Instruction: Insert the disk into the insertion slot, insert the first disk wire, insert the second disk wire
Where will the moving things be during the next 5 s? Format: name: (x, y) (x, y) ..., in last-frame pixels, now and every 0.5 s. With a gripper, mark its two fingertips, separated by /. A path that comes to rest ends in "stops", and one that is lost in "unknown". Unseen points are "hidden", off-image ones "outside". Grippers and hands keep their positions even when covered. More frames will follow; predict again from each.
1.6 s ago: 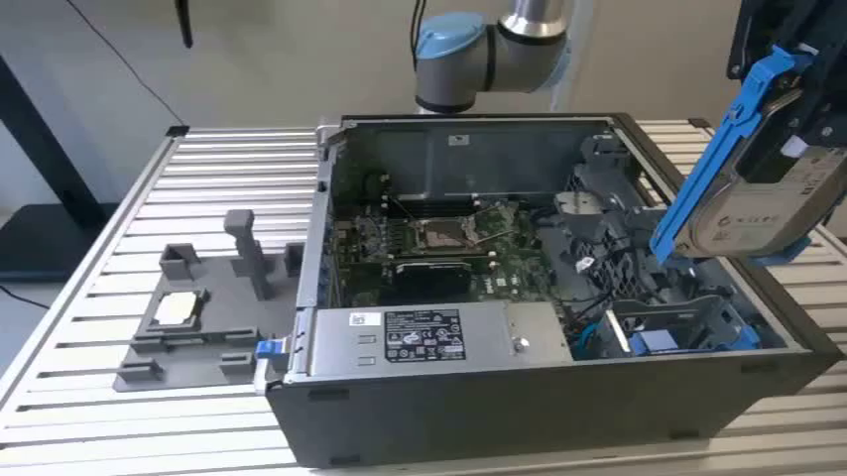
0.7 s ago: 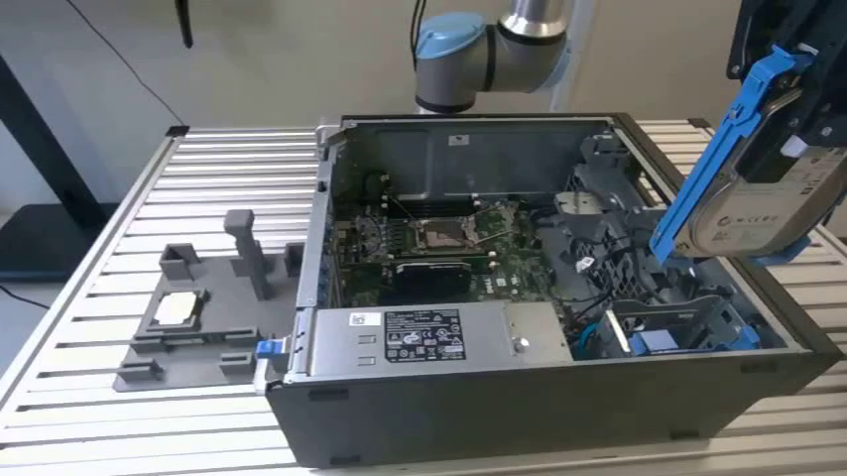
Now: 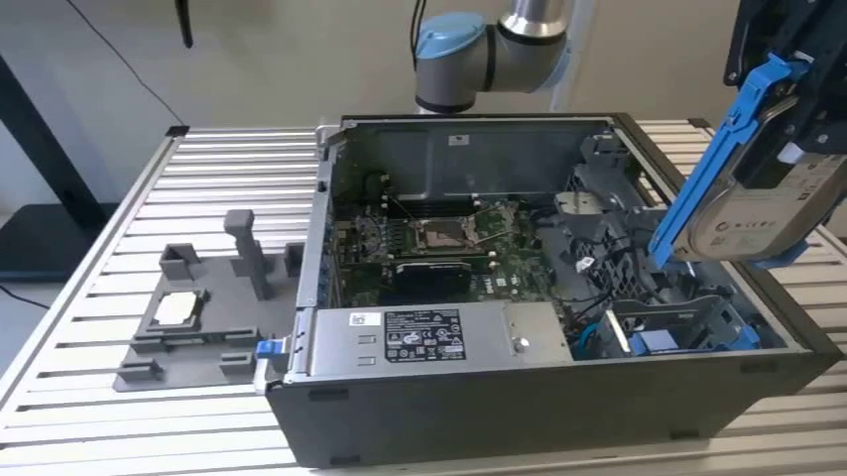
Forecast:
hard disk in blue caddy: (774, 173) (771, 179) (767, 186) (761, 195) (755, 205) (749, 214) (745, 220) (740, 227) (735, 234) (731, 242) (727, 249)
gripper: (734, 165)/(755, 185) (730, 172)/(751, 192) (726, 180)/(746, 201) (720, 189)/(740, 209) (715, 197)/(735, 217) (710, 205)/(729, 225) (706, 211)/(724, 232) (702, 217)/(720, 238) (698, 223)/(715, 244) (694, 230)/(710, 251) (689, 238)/(705, 259)

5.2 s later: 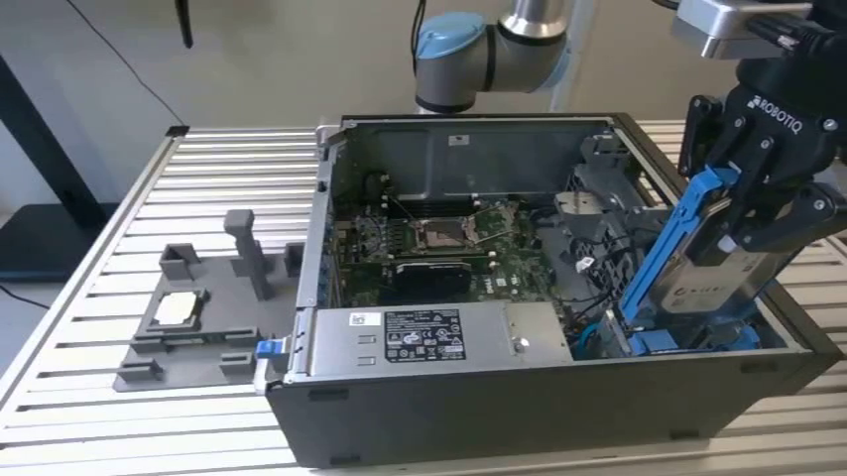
hard disk in blue caddy: (725, 251) (720, 259) (715, 265) (711, 271) (707, 277) (702, 282) (698, 288) (693, 295) (684, 311) (676, 326) (667, 341)
gripper: (687, 240)/(704, 261) (684, 247)/(699, 268) (680, 252)/(695, 273) (676, 258)/(691, 279) (672, 265)/(686, 286) (668, 270)/(682, 291) (665, 276)/(679, 297) (664, 277)/(678, 298) (664, 276)/(678, 298) (660, 269)/(684, 305) (660, 267)/(685, 306)

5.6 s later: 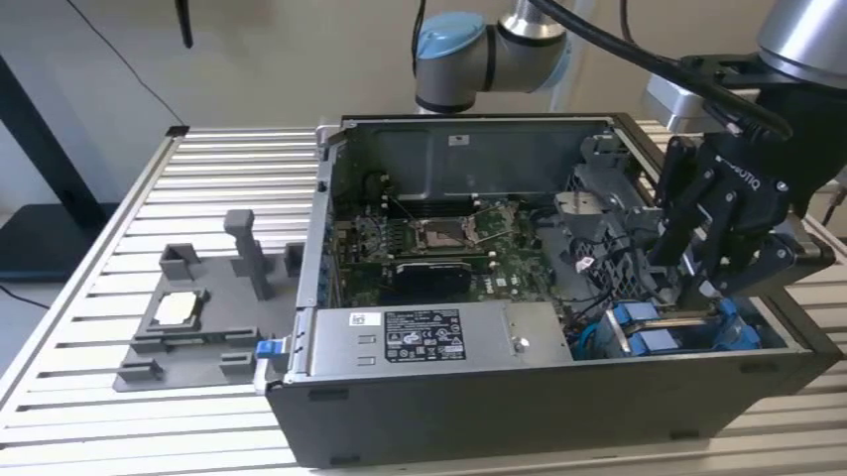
gripper: (663, 261)/(689, 300) (667, 253)/(694, 291) (669, 247)/(696, 285) (681, 242)/(708, 279) (690, 234)/(718, 269) (694, 225)/(721, 258) (695, 225)/(724, 258) (693, 228)/(723, 261) (691, 231)/(720, 264) (692, 234)/(718, 262) (697, 240)/(712, 257)

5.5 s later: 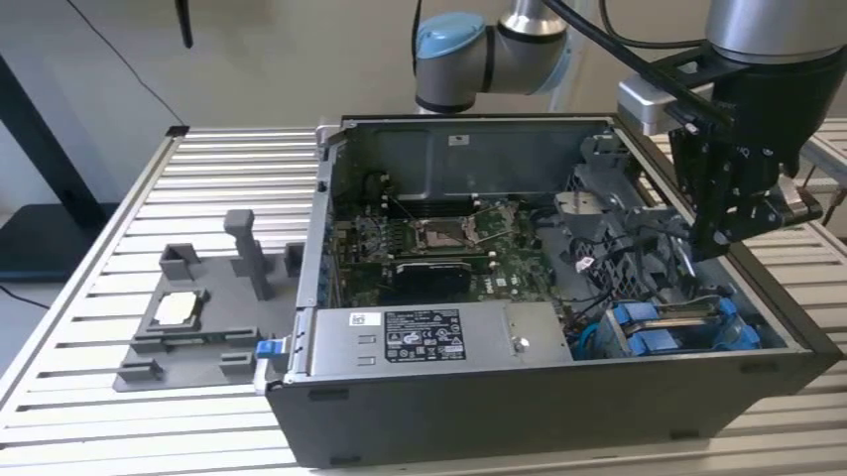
gripper: (701, 246)/(707, 253) (700, 248)/(706, 255) (701, 251)/(708, 258) (702, 256)/(708, 263) (702, 262)/(708, 270) (701, 271)/(707, 278) (699, 278)/(705, 286) (699, 285)/(705, 293) (700, 290)/(706, 297) stops

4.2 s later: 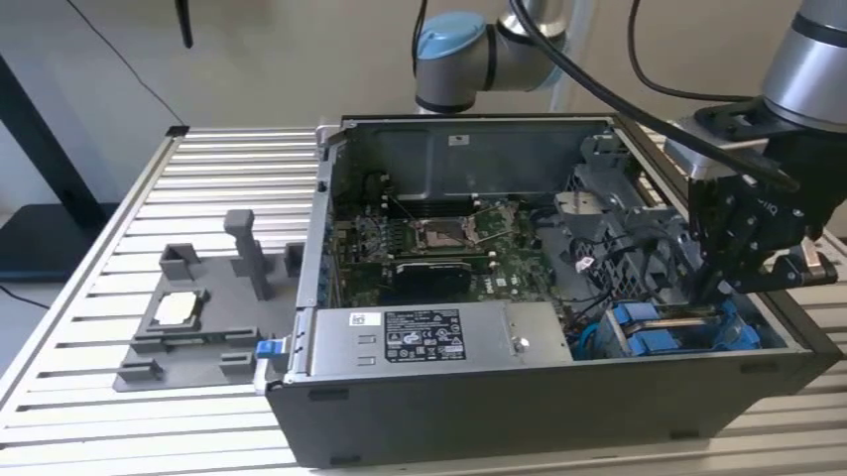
gripper: (700, 291)/(706, 298) (699, 292)/(704, 300) (696, 292)/(702, 299) (695, 292)/(700, 300) (694, 294)/(699, 302) (691, 298)/(696, 306) (690, 298)/(696, 306) (692, 289)/(703, 304) (699, 280)/(710, 294) (705, 273)/(716, 288) (709, 265)/(720, 279)

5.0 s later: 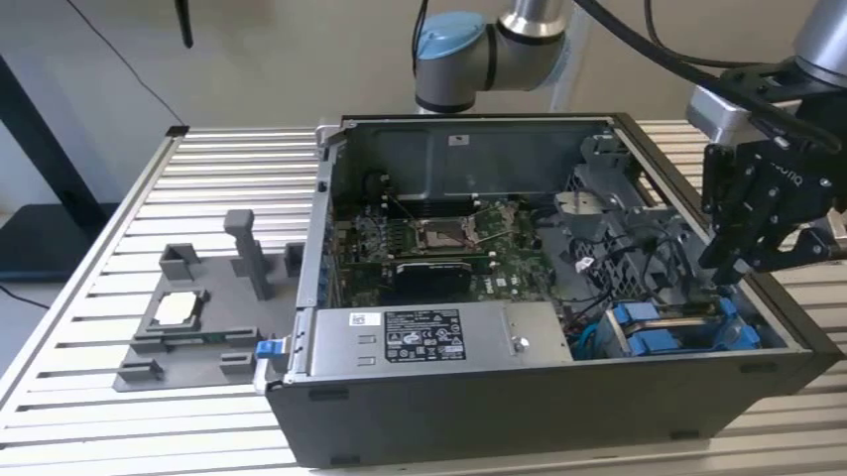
gripper: (709, 265)/(720, 279) (710, 260)/(721, 275) (708, 260)/(720, 274) (699, 252)/(710, 266) (693, 240)/(704, 254) (684, 236)/(695, 249) (673, 235)/(683, 249) (661, 234)/(671, 248) (652, 232)/(661, 246) (647, 230)/(657, 244) (645, 231)/(655, 244)

